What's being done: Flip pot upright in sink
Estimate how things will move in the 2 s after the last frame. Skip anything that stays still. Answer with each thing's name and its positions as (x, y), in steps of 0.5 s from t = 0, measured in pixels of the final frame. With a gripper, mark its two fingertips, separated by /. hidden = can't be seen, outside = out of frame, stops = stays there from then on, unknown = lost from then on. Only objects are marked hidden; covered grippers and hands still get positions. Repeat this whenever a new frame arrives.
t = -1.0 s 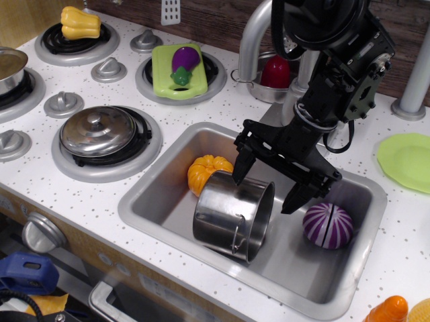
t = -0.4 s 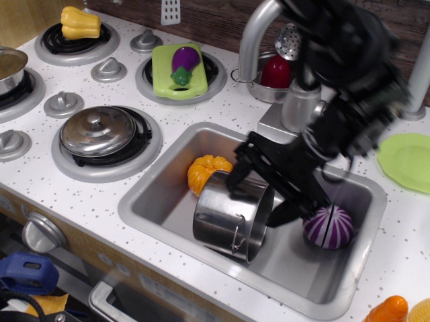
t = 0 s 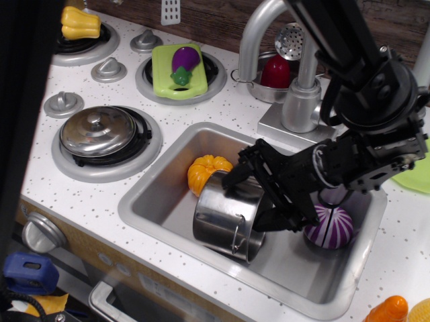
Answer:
steel pot: (233, 216) (233, 216) (225, 216) (239, 222) (258, 231)
black robot gripper: (224, 186)/(255, 228) (221, 186)/(248, 218) (211, 184)/(230, 203) (209, 194)/(226, 206) (210, 212)/(221, 215)

